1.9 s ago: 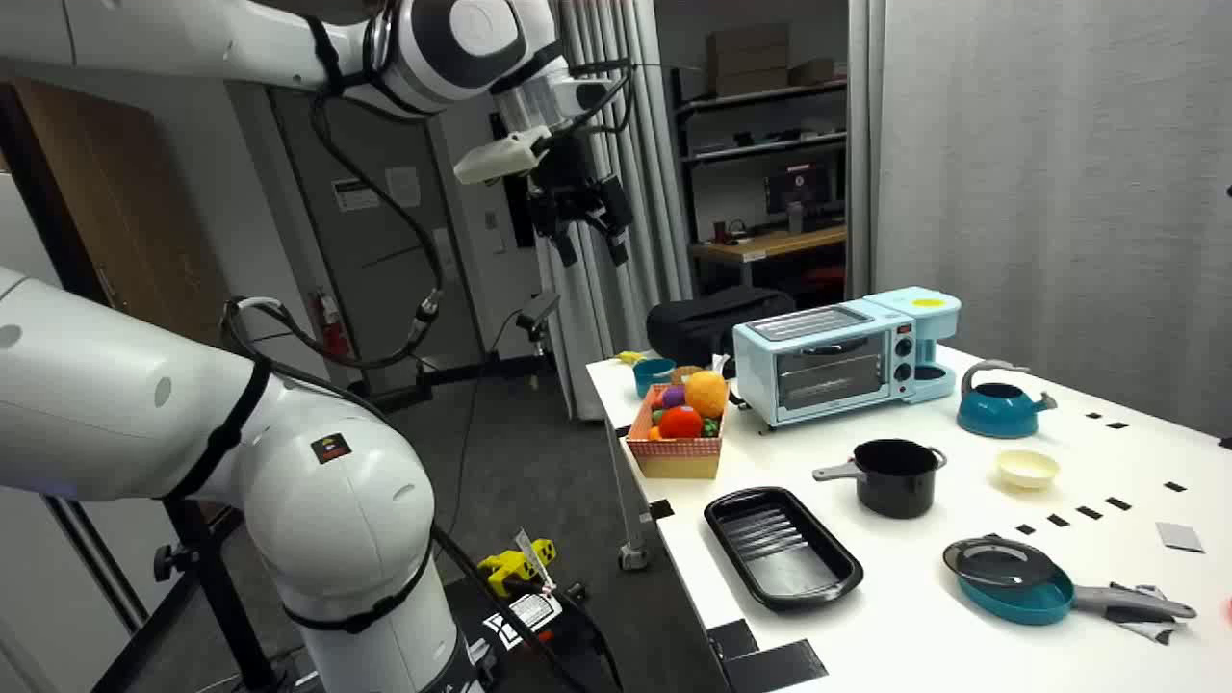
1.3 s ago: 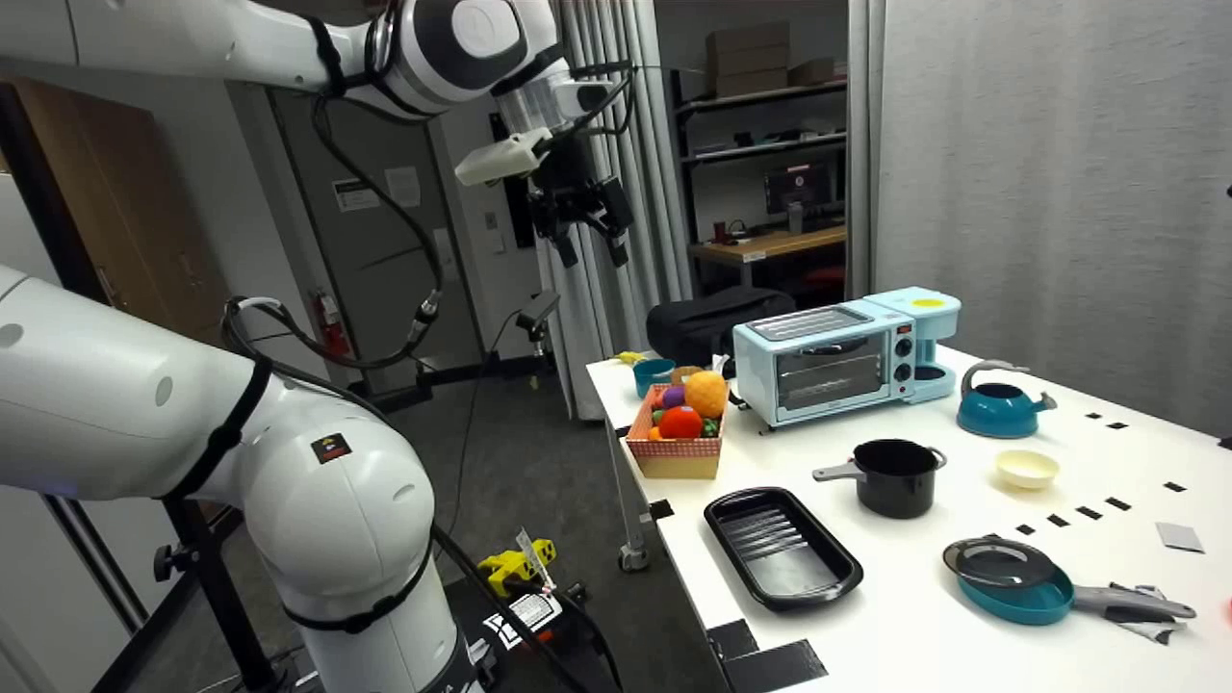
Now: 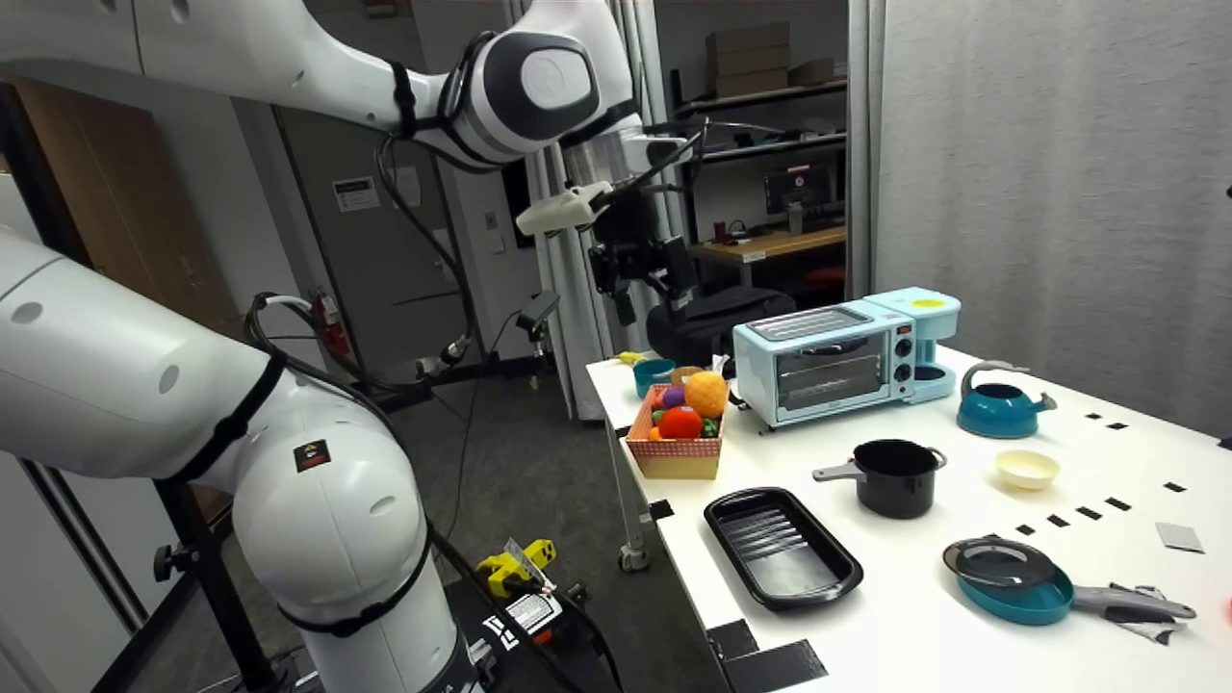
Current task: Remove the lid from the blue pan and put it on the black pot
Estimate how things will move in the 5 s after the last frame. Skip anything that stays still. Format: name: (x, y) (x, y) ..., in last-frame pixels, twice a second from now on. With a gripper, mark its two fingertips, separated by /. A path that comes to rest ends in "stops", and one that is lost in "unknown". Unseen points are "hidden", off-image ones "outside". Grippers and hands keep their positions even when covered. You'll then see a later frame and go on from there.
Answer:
gripper: (682, 326)/(635, 323) (770, 387)/(720, 378) (831, 442)/(780, 427) (832, 440)/(781, 425) (835, 446)/(788, 428) (884, 435)/(842, 412) (920, 461)/(890, 432) (963, 484)/(939, 452) (962, 488)/(938, 456) (970, 527)/(946, 495) (995, 552)/(970, 518)

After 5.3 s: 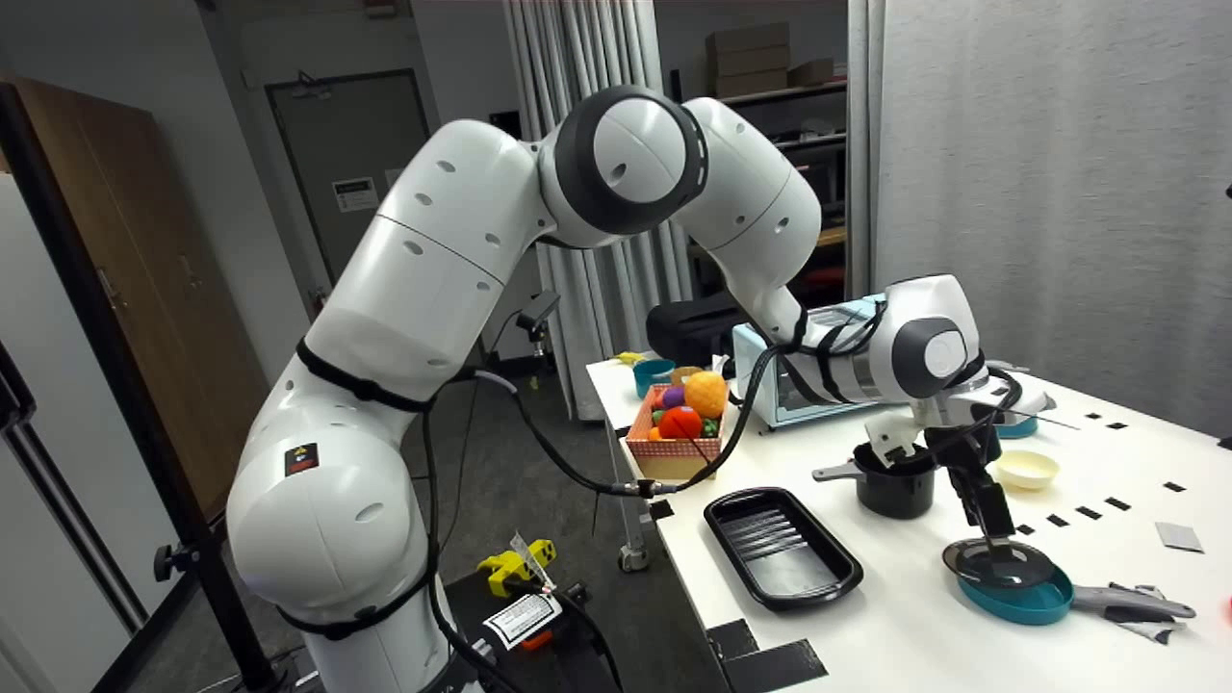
round glass lid with black knob: (997, 560) (1005, 563) (1007, 548) (992, 485) (941, 437) (908, 439) (903, 451) stops
gripper: (1002, 558)/(978, 525) (1013, 562)/(998, 541) (1012, 549)/(1008, 543) (999, 480)/(996, 475) (944, 430)/(941, 425) (910, 436)/(908, 431) (907, 446)/(905, 441) (908, 458)/(898, 434) (933, 437)/(914, 404) (958, 404)/(928, 371) (966, 380)/(928, 346)

